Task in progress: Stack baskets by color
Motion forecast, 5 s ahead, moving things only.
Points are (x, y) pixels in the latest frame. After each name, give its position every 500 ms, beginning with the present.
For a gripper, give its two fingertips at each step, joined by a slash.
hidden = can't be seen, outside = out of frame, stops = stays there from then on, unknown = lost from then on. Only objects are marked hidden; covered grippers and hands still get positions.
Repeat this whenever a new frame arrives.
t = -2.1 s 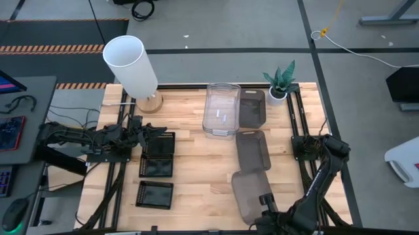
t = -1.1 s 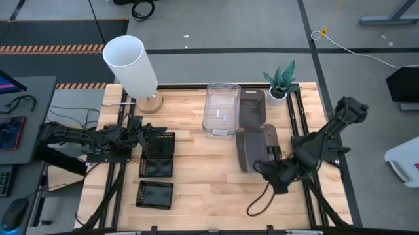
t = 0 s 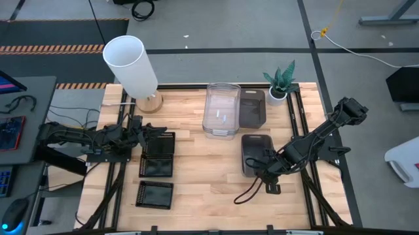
robot's right gripper: (263, 180)/(262, 175) (264, 182)/(263, 176) (266, 183)/(266, 179) (262, 180)/(263, 175) (263, 174)/(264, 170) (264, 173)/(264, 171) (264, 171)/(264, 171) (264, 170)/(264, 170) (260, 182)/(261, 178) (255, 181)/(257, 176) (246, 153)/(249, 148)

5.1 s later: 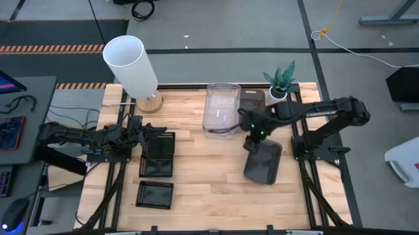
smoky gray basket: (252, 108) (252, 108) (252, 108) (252, 108) (252, 108) (252, 106) (253, 102) (256, 114) (262, 142) (268, 159) (269, 159)
robot's right gripper: (246, 147)/(248, 142) (250, 124)/(252, 118) (248, 127)/(251, 119) (248, 129)/(250, 122) (249, 127)/(249, 124) (249, 127)/(249, 127) (247, 119)/(247, 119) (249, 125)/(249, 125) (257, 158)/(257, 158) (263, 182)/(263, 182) (260, 183)/(260, 183)

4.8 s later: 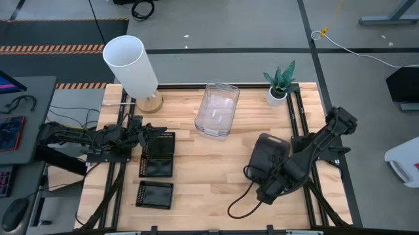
robot's left gripper: (165, 128)/(165, 129) (165, 128)/(165, 129) (165, 128)/(165, 129) (165, 128)/(165, 129) (164, 128)/(164, 128) (159, 121)/(159, 121) (159, 125)/(160, 125) (162, 137)/(165, 138) (164, 139)/(168, 142) (163, 123)/(166, 129) (163, 131)/(164, 137)
robot's right gripper: (262, 181)/(262, 181) (259, 180)/(260, 179) (256, 176)/(259, 170) (251, 165)/(255, 156) (240, 139)/(242, 133) (238, 128)/(240, 123) (237, 120)/(238, 117) stops

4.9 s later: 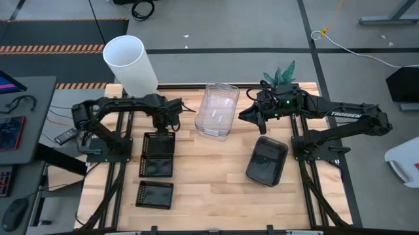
small black basket: (159, 144) (159, 144) (156, 144) (150, 150) (153, 164) (156, 169) stops
robot's left gripper: (163, 129)/(164, 136) (162, 135)/(163, 139) (158, 136)/(158, 137) (148, 142)/(148, 142) (156, 154)/(156, 154) (158, 159)/(158, 161) (156, 157)/(157, 164) (149, 191)/(149, 197) (155, 214)/(155, 220) (160, 210)/(160, 215) (161, 208)/(163, 220)

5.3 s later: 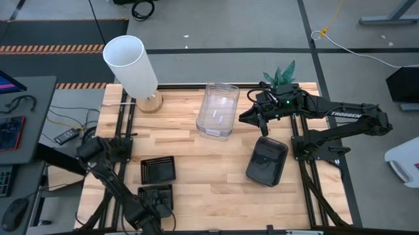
small black basket: (155, 198) (158, 204) (161, 201) (157, 171) (156, 165) (157, 168) (158, 172) stops
robot's left gripper: (158, 211)/(159, 220) (160, 219)/(160, 220) (160, 219)/(160, 219) (161, 187)/(161, 187) (157, 176)/(157, 176) (161, 180)/(161, 180) (163, 179)/(165, 187) (179, 164)/(181, 172) (183, 144)/(183, 145) (167, 120)/(167, 120) (152, 113)/(152, 113)
robot's right gripper: (238, 120)/(238, 118) (238, 121)/(238, 118) (238, 115)/(238, 112) (239, 112)/(239, 109) (239, 110)/(239, 107) (239, 110)/(239, 107) (240, 112)/(240, 109) (253, 114)/(253, 112) (260, 116)/(260, 114) (265, 115)/(264, 114) (264, 115)/(263, 114)

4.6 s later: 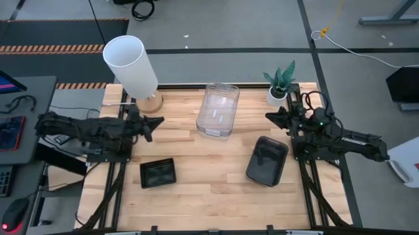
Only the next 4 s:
robot's left gripper: (163, 118)/(163, 118) (152, 115)/(153, 115) (157, 121)/(157, 121) (158, 123)/(158, 124) stops

